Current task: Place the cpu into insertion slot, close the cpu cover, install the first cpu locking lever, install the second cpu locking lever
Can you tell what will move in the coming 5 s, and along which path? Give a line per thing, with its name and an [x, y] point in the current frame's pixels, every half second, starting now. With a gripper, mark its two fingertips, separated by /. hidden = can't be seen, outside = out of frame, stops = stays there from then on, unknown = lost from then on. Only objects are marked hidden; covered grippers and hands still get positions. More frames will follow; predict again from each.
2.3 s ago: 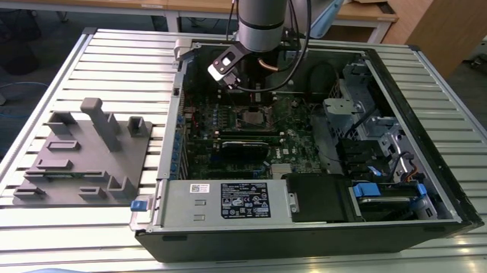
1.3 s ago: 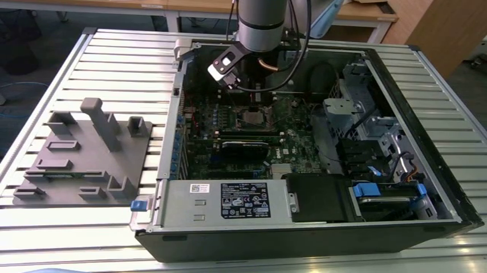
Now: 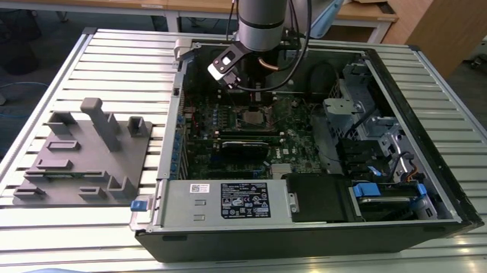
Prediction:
gripper: [255, 112]/[255, 112] [255, 112]/[255, 112] [255, 111]/[255, 111] [255, 108]/[255, 108] [255, 106]/[255, 106] [256, 105]/[256, 105] [256, 102]/[256, 102] stops

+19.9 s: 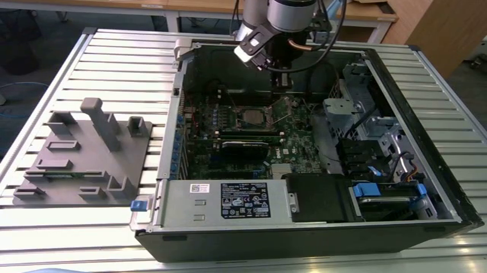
gripper: [275, 100]/[275, 100] [276, 100]/[276, 100] [277, 100]/[277, 100] [278, 100]/[278, 100] [280, 99]/[280, 99] [281, 99]/[281, 99] [282, 99]/[282, 99] [283, 99]/[283, 99] stops

